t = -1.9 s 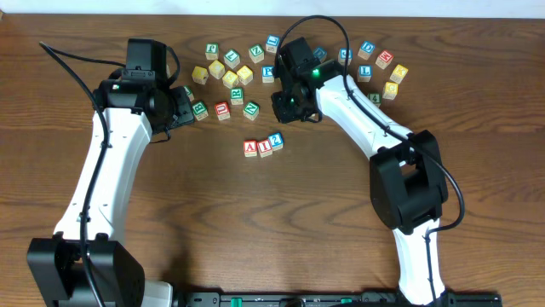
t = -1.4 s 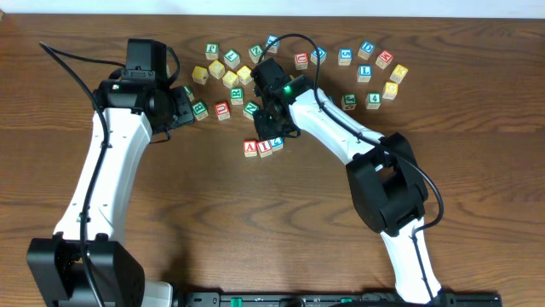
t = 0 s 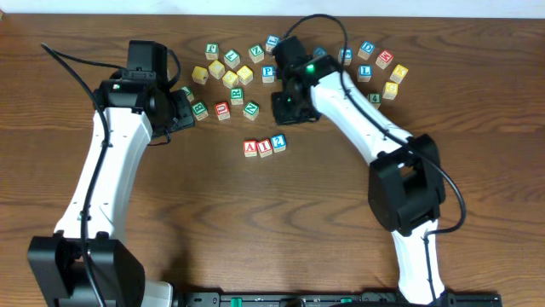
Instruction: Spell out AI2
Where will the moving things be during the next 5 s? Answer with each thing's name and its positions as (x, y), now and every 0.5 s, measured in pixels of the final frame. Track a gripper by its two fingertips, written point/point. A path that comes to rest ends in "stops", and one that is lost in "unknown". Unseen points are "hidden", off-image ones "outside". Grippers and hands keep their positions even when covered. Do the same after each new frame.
robot's left gripper: (168, 121)/(186, 116) (209, 135)/(210, 135) (230, 145)/(231, 145) (243, 145)/(245, 144) (253, 146)/(255, 146) (256, 142)/(258, 142) (264, 144)/(265, 144) (261, 140)/(263, 140) (230, 124)/(232, 124) (229, 128)/(231, 128) (229, 128)/(231, 128)
robot's right gripper: (286, 119)/(287, 119) (293, 132)/(295, 131) (288, 138)/(289, 138) (287, 139)/(289, 138) (289, 143)/(290, 142) (294, 146)/(294, 146) (296, 144)/(296, 144) (297, 140)/(298, 140) (282, 127)/(284, 127) (279, 133)/(281, 133) (278, 137)/(280, 136)

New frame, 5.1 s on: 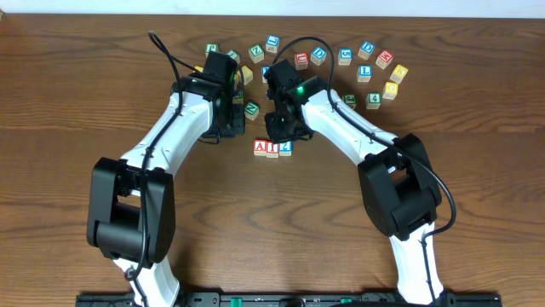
robot's left gripper: (229, 128)/(231, 128) (229, 128)/(231, 128) (237, 121)/(239, 121) (256, 123)/(257, 123) (261, 131)/(262, 131) (260, 135)/(261, 135) (259, 136)/(260, 136) (227, 119)/(229, 119) (229, 136)/(231, 136) stops
robot's right gripper: (278, 137)/(280, 136) (277, 136)/(279, 135) (295, 130)/(300, 130) (300, 140)/(312, 140) (299, 140)/(314, 141) (299, 140)/(314, 141) (299, 140)/(314, 140) (300, 140)/(314, 141) (303, 145)/(309, 145) (294, 145)/(300, 145) (292, 146)/(298, 145)

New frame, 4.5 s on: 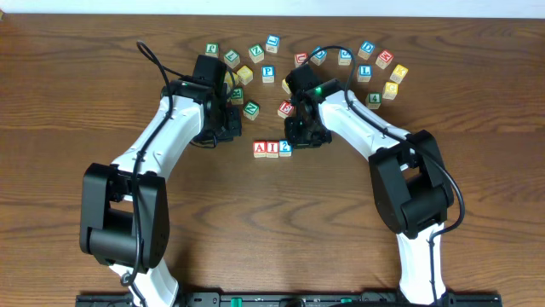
robot's left gripper: (229, 134)/(231, 133) (230, 133)/(231, 133) (227, 134)/(229, 134) (173, 109)/(175, 108) (110, 117)/(134, 105) (103, 122)/(138, 104) (101, 124)/(141, 104) stops
robot's right gripper: (294, 145)/(300, 145) (292, 146)/(298, 145) (291, 145)/(298, 144) (309, 122)/(325, 121) (330, 108)/(363, 108) (341, 105)/(381, 108) (340, 104)/(382, 107) (342, 103)/(384, 106) stops

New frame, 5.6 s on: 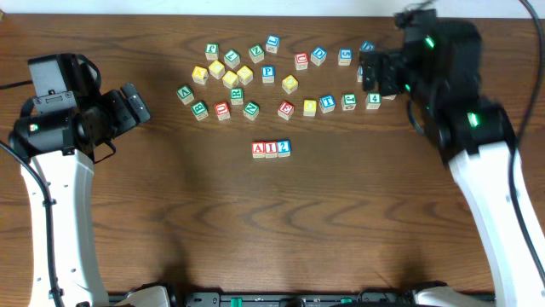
robot's left gripper: (100, 125)/(142, 103) (100, 125)/(142, 103) (100, 125)/(142, 103) (100, 125)/(142, 103) (100, 125)/(142, 103) (100, 125)/(142, 103) (96, 124)/(139, 102) (86, 134)/(139, 123) (109, 174)/(158, 164) (113, 180)/(161, 170) (114, 182)/(161, 172)
robot's right gripper: (361, 55)/(410, 46) (394, 125)/(448, 118) (391, 165)/(440, 160) (384, 176)/(430, 171) stops

